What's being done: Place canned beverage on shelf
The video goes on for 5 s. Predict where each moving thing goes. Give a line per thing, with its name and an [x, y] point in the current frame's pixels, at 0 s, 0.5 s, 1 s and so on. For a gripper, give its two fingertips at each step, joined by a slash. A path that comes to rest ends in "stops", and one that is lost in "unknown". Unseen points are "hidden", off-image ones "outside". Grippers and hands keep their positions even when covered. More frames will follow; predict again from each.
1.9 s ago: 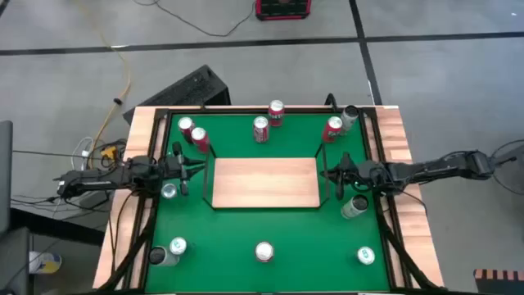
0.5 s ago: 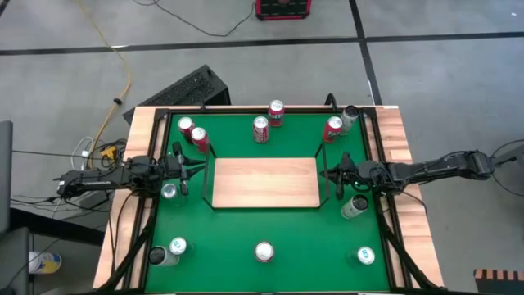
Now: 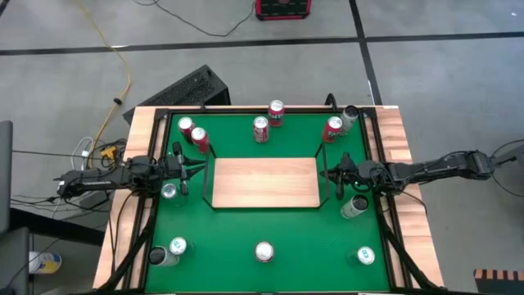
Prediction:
robot's left gripper: [205, 163]/[206, 166] [205, 163]/[206, 166] [205, 161]/[205, 164] [202, 153]/[203, 155] [202, 153]/[202, 154] [193, 143]/[194, 143] [198, 134]/[198, 134] [202, 154]/[202, 154] [194, 169]/[194, 170] [192, 188]/[194, 194] [206, 220]/[202, 227]
robot's right gripper: [320, 173]/[320, 173] [320, 173]/[320, 173] [320, 175]/[320, 174] [322, 157]/[323, 156] [331, 136]/[331, 135] [326, 146]/[326, 145] [315, 162]/[316, 161] [310, 176]/[310, 175] [306, 185]/[306, 183] stops

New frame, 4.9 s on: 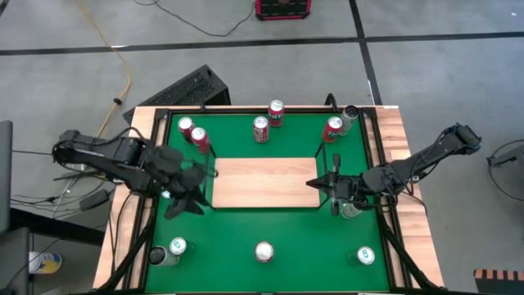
robot's left gripper: [208, 209]/[205, 216] [203, 234]/[199, 244] [212, 191]/[210, 201] [196, 167]/[194, 177] [196, 173]/[195, 183] [205, 173]/[203, 183] [207, 174]/[206, 184] [207, 160]/[208, 169] [183, 116]/[192, 126] [182, 111]/[193, 117] [182, 113]/[192, 119]
robot's right gripper: [306, 184]/[306, 182] [307, 198]/[307, 196] [327, 183]/[327, 183] [363, 197]/[364, 197] [360, 199]/[363, 196] [363, 207]/[369, 202] [358, 217]/[370, 207] [355, 218]/[364, 206] [354, 218]/[364, 206] stops

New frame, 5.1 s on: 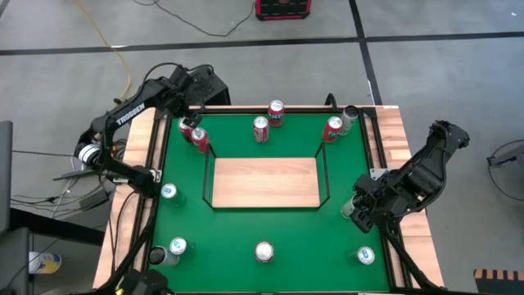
robot's left gripper: [183, 114]/[193, 120] [185, 118]/[194, 124] [186, 115]/[195, 122] [188, 118]/[196, 124] [187, 114]/[196, 122] [186, 113]/[195, 120] [185, 112]/[197, 122] [187, 115]/[199, 125] stops

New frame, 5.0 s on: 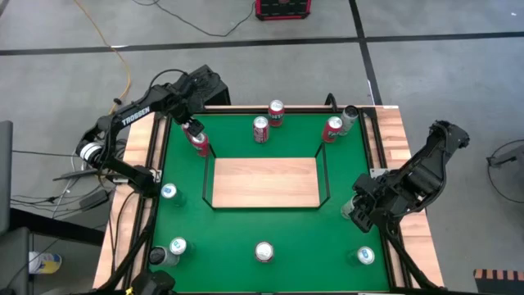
maroon soda can: [191, 131] [197, 116] [229, 123] [229, 145] [229, 159] stops
robot's left gripper: [188, 120]/[197, 128] [193, 104]/[202, 113] [222, 111]/[228, 123] [226, 141]/[230, 155] [225, 149]/[228, 163] [227, 149]/[230, 163] [227, 147]/[229, 161] [227, 145]/[230, 159] [229, 148]/[231, 161] stops

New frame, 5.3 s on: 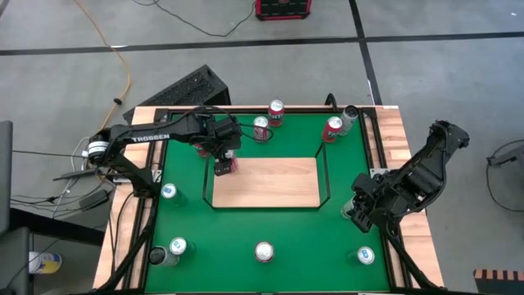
robot's left gripper: [227, 149]/[230, 164] [228, 145]/[231, 163] [227, 137]/[230, 156] [217, 117]/[221, 138] [188, 115]/[196, 134] [184, 108]/[194, 125] [189, 94]/[200, 110] [178, 88]/[189, 104] [179, 90]/[190, 106] [191, 106]/[199, 121] [189, 114]/[200, 128]
robot's right gripper: [348, 214]/[356, 200] [348, 214]/[356, 201] [347, 214]/[355, 201] [347, 214]/[355, 201] [335, 209]/[342, 196] [326, 196]/[334, 182] [321, 178]/[330, 165] [326, 153]/[337, 141] [334, 133]/[347, 124] [338, 123]/[353, 117] [327, 125]/[341, 119]

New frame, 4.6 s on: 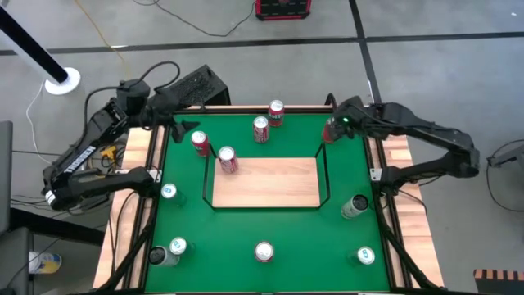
red soda can: [201, 143] [201, 143] [201, 143] [201, 143] [202, 144] [202, 144] [201, 144] [202, 122] [227, 129] [249, 137] [256, 151]
robot's left gripper: [191, 105]/[200, 121] [191, 119]/[202, 132] [192, 124]/[203, 137] [196, 128]/[206, 141] [199, 133]/[208, 146] [198, 134]/[206, 146] [198, 134]/[205, 145] [195, 111]/[203, 123] [219, 109]/[225, 120] [244, 124]/[252, 135] [251, 138]/[261, 148]
robot's right gripper: [336, 123]/[351, 117] [327, 128]/[341, 121] [323, 137]/[336, 128] stops

